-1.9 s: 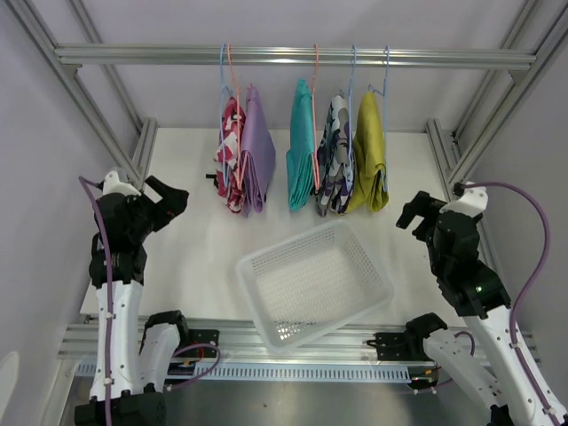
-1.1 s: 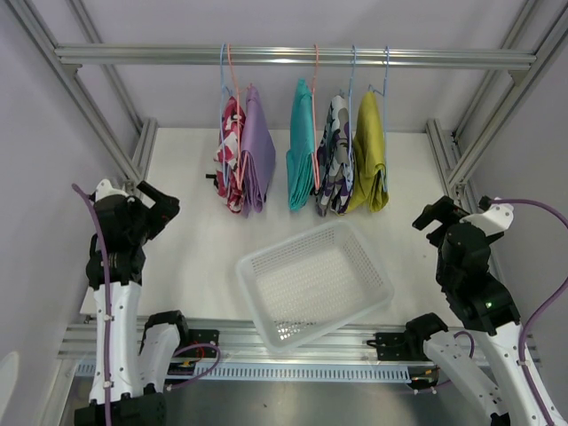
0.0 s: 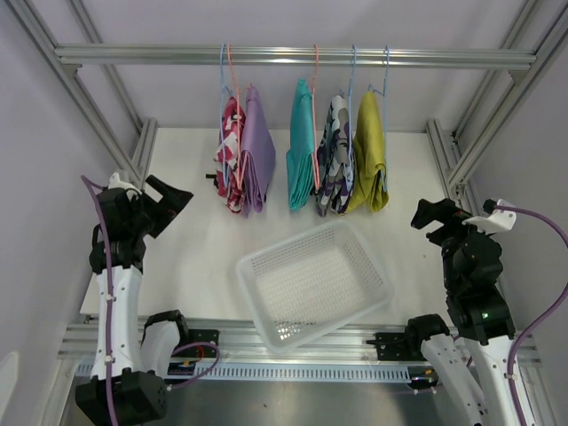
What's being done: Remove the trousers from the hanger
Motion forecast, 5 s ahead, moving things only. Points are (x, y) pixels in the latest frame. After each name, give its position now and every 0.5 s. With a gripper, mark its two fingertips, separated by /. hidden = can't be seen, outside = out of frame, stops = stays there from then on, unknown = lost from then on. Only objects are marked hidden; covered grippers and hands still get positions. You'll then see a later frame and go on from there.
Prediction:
pink camouflage trousers: (230, 156) (230, 156) (230, 156) (230, 156) (230, 156) (230, 156) (232, 153) (233, 153) (216, 169) (212, 164) (183, 169)
blue wire hanger: (225, 120) (225, 120) (225, 120) (225, 120) (225, 120) (225, 120) (228, 120) (227, 119) (211, 113) (199, 107) (166, 120)
robot's left gripper: (172, 215)/(190, 195) (176, 211)/(194, 193) (175, 197)/(193, 182) (170, 140)/(187, 125) (203, 126)/(212, 115) (228, 129)/(237, 123) (236, 129)/(236, 129) (235, 126)/(235, 126) (212, 112)/(212, 112) (200, 103)/(200, 103) (165, 121)/(165, 121)
robot's right gripper: (423, 200)/(454, 215) (424, 199)/(455, 215) (416, 203)/(446, 218) (414, 204)/(445, 218) (415, 203)/(445, 218) (416, 203)/(447, 218) (416, 203)/(447, 218) (417, 204)/(447, 219) (416, 204)/(447, 219) (417, 205)/(447, 221) (411, 204)/(443, 217)

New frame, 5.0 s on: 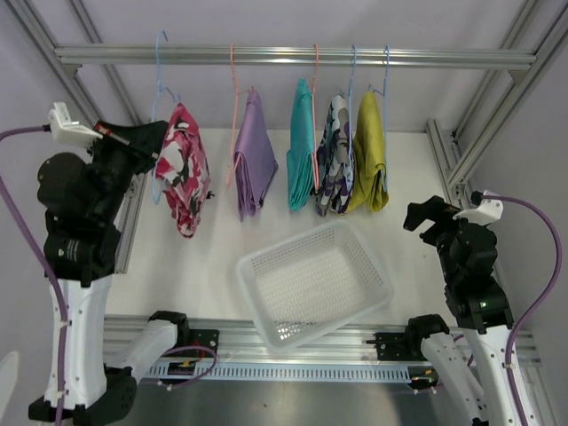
pink camouflage trousers: (183, 169) (178, 214) (178, 216) (176, 217) (177, 216) (179, 217) (180, 219) stops
blue wire hanger: (165, 120) (158, 176) (155, 184) (151, 186) (151, 186) (153, 186) (156, 186) (158, 186) (161, 186) stops
robot's left gripper: (165, 121)/(165, 121) (156, 175)/(156, 175) (154, 185)/(154, 185) (146, 188)/(146, 188) (148, 188)/(148, 188) (151, 188)/(151, 188) (153, 187)/(153, 187) (155, 187)/(155, 187) (159, 187)/(159, 187) stops
robot's right gripper: (411, 204)/(443, 217) (398, 167)/(429, 168) (256, 203)/(282, 174) (221, 286)/(242, 252) (194, 263)/(215, 235) (183, 239)/(202, 216) (176, 244)/(192, 220) (170, 227)/(190, 205) (186, 205)/(197, 195) (182, 210)/(193, 199) (182, 209)/(182, 209)

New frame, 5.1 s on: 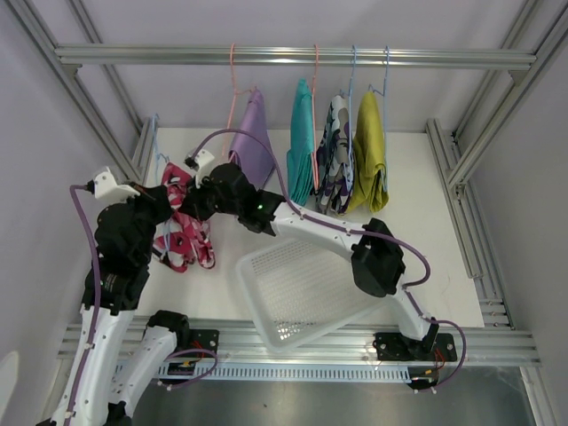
pink camouflage trousers: (184, 221) (194, 231) (205, 216) (217, 199) (237, 194) (257, 189) (286, 199) (323, 230) (367, 252) (379, 262) (367, 268)
blue wire hanger: (164, 187) (169, 182) (178, 175) (187, 172) (194, 188) (200, 205) (202, 214) (196, 210) stops
purple trousers: (252, 153) (246, 175) (250, 158) (255, 136) (255, 142) (254, 147) (253, 152) stops
pink wire hanger: (236, 119) (234, 123) (238, 118) (244, 111) (249, 114) (253, 117) (256, 117) (258, 116) (255, 117) (249, 119) (249, 119)
robot's left gripper: (164, 186)/(164, 186) (167, 185)/(167, 185) (167, 185)/(167, 185) (185, 185)/(185, 185) (198, 192)/(198, 192) (193, 208)/(193, 208) (193, 222)/(193, 222) (183, 213)/(183, 213) stops
robot's right gripper: (180, 208)/(180, 208) (185, 196)/(185, 196) (207, 178)/(207, 178) (209, 149)/(209, 149) (209, 139)/(209, 139) (246, 133)/(246, 133) (299, 122)/(299, 122) (344, 200)/(344, 200) (402, 206)/(402, 206) (414, 220)/(414, 220) (380, 227)/(380, 227)

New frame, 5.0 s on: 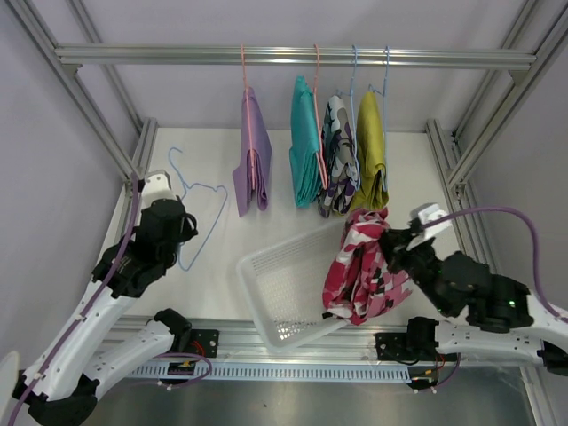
pink camouflage trousers: (367, 269) (344, 273) (321, 276) (301, 280) (298, 281) stops
blue wire hanger: (194, 209) (198, 212) (202, 214) (205, 216) stops
white plastic basket: (314, 284) (311, 285) (309, 285) (306, 286) stops
robot's left gripper: (183, 215)/(183, 215) (186, 219)/(186, 219) (190, 221)/(190, 221) stops
robot's right gripper: (375, 228)/(375, 228) (312, 230)/(312, 230) (281, 262)/(281, 262) (258, 290)/(272, 276) (261, 284)/(271, 273) (255, 277)/(255, 277) (263, 286)/(263, 286) (275, 252)/(275, 252) (281, 265)/(281, 265) (287, 266)/(287, 266) (307, 255)/(307, 255)

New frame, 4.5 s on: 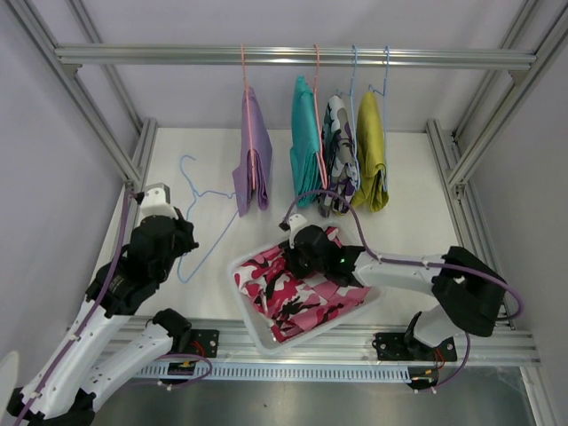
pink camouflage trousers: (300, 285) (300, 284) (299, 284) (298, 284) (297, 285) (295, 285) (292, 286) (291, 286) (289, 285) (282, 283) (276, 283)
blue wire hanger: (204, 217) (205, 218) (205, 218) (205, 218) (205, 218) (203, 209) (201, 198) (195, 190) (188, 177) (182, 146) (177, 110)
white plastic basket: (303, 285) (303, 285) (303, 285) (303, 285) (304, 285) (300, 286) (297, 286) (296, 287) (294, 286) (286, 284) (279, 285)
robot's left gripper: (191, 224)/(191, 224) (191, 225)/(191, 225) (191, 225)/(191, 225) (192, 225)/(192, 225) (192, 225)/(192, 225) (194, 225)/(194, 225) (185, 209)/(185, 209) (183, 202)/(183, 202) (180, 187)/(180, 187) (165, 156)/(165, 156) (176, 128)/(176, 128)
robot's right gripper: (287, 266)/(287, 266) (307, 255)/(307, 255) (328, 282)/(328, 282) (329, 277)/(329, 277) (310, 283)/(310, 283) (304, 287)/(304, 287) (312, 263)/(312, 263) (297, 270)/(297, 270) (284, 272)/(284, 272) (271, 274)/(271, 274) (266, 275)/(266, 275)

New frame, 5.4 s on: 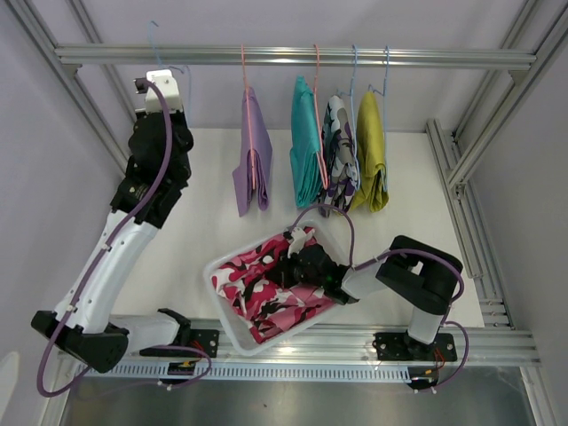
pink camouflage trousers: (276, 283) (276, 283) (276, 283) (276, 283) (283, 287) (291, 292) stops
blue wire hanger: (171, 95) (184, 85) (172, 105) (178, 106) stops
white plastic basket: (279, 285) (279, 285) (279, 285) (279, 285) (287, 289) (295, 293) stops
robot's left gripper: (166, 110)/(166, 110) (170, 115)/(170, 115) (169, 128)/(169, 128) (152, 152)/(184, 146) (157, 167)/(191, 160) (171, 183)/(204, 180) (197, 180)/(227, 183) (221, 139)/(250, 140) (258, 134)/(268, 132) (264, 129)/(264, 129) (260, 123)/(260, 123)
robot's right gripper: (266, 276)/(266, 276) (267, 276)/(267, 276) (267, 276)/(267, 276) (267, 276)/(267, 276) (272, 281)/(272, 281) (282, 280)/(282, 280) (278, 265)/(278, 265) (313, 252)/(326, 245) (344, 258)/(361, 250) (350, 259)/(356, 256) (345, 262)/(351, 258)

